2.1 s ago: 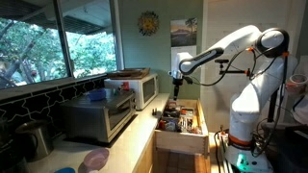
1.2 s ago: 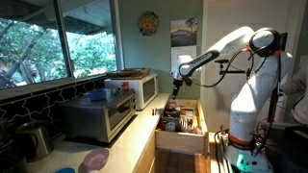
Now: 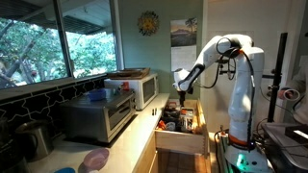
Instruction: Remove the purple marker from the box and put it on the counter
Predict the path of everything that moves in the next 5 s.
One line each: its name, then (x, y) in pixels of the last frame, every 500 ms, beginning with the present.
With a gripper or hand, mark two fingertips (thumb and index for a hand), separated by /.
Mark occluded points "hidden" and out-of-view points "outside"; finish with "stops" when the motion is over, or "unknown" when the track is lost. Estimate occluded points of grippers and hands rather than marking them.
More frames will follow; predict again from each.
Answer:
human hand: (284, 92)/(281, 98) (269, 96)/(268, 102) (274, 91)/(272, 97) (280, 86)/(278, 92) (286, 83)/(282, 89) (284, 91)/(280, 97) (282, 99)/(279, 105) (283, 97)/(280, 104) (285, 96)/(282, 102) (286, 99)/(284, 105) (289, 101)/(286, 107)
gripper: (184, 100)/(183, 106) (187, 99)/(186, 105) (193, 100)/(193, 106) (191, 103)/(191, 109) (191, 104)/(190, 109) (190, 105)/(188, 109) (187, 109)/(186, 112) stops

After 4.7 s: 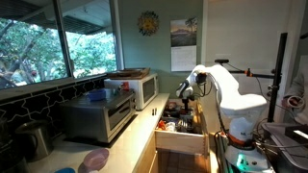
human hand: (287, 100)/(284, 106) (290, 102)/(287, 108) (293, 104)/(290, 110) (286, 89)/(283, 94) (285, 79)/(282, 85) (285, 75)/(282, 80) (284, 78)/(281, 83) (283, 80)/(280, 86) (282, 83)/(279, 88) (283, 79)/(280, 84) (287, 68)/(284, 74)

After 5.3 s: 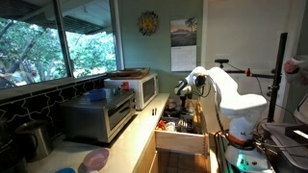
purple marker: (183, 108) (180, 101) (176, 95) (176, 94) (175, 96) (168, 96) (162, 98) (161, 102) (161, 106) (160, 107) (158, 107)
human hand: (290, 63)/(287, 70) outside outside outside outside outside outside outside (283, 95)/(279, 101) (287, 87)/(283, 93) (297, 70)/(292, 77)
gripper: (184, 108)/(184, 109) (181, 100)/(181, 101) (175, 93)/(175, 93) (175, 93)/(176, 94) (172, 93)/(173, 95) (166, 94)/(168, 95) (159, 96)/(161, 98) (159, 98)/(160, 100) (159, 103)/(161, 105) (157, 105)/(158, 107) (156, 103)/(160, 106)

